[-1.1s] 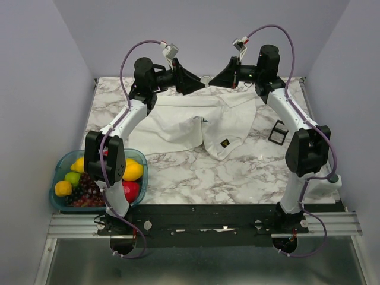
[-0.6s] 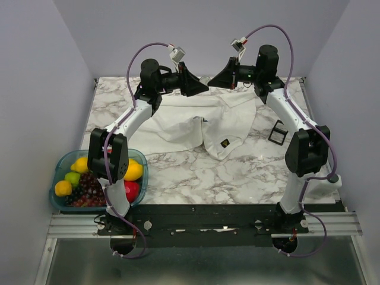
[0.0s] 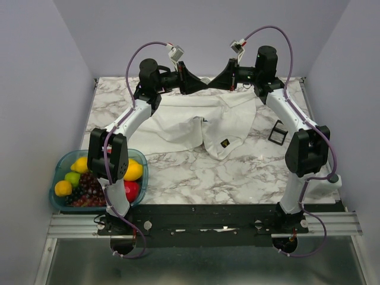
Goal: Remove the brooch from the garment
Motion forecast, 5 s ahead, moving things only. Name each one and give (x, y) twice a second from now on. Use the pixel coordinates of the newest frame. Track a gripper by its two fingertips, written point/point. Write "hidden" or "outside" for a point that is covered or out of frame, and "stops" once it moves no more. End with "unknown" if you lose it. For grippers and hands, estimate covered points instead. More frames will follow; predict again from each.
small round brooch: (205, 83) (205, 84) (204, 87) (204, 85) (202, 85) (198, 87) (187, 88) (206, 96) (247, 115) hidden hidden
robot's left gripper: (206, 83)/(207, 85) (206, 83)/(207, 84) (206, 86)/(206, 86) (205, 85)/(205, 85) (205, 85)/(205, 86) (204, 84)/(204, 91) (182, 89)/(187, 106) (161, 93)/(172, 105) (163, 93)/(176, 100) stops
robot's right gripper: (208, 86)/(208, 86) (207, 87)/(207, 87) (206, 89)/(206, 89) (205, 86)/(205, 86) (204, 87)/(204, 87) (198, 88)/(198, 88) (191, 89)/(191, 89) (202, 91)/(202, 91) (259, 123)/(259, 123) (278, 130)/(278, 130) (282, 129)/(282, 129)

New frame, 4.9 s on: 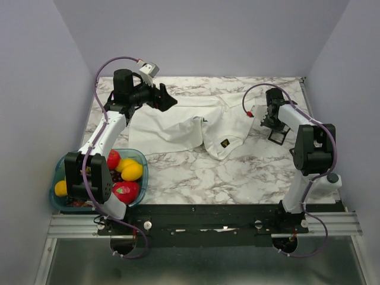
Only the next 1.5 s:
robot's left gripper: (165, 93)/(177, 101) (166, 94)/(178, 101) (166, 94)/(179, 102) (157, 81)/(172, 88)
robot's right gripper: (282, 130)/(282, 130) (282, 133)/(282, 132) (275, 140)/(278, 133) (253, 82)/(270, 74)

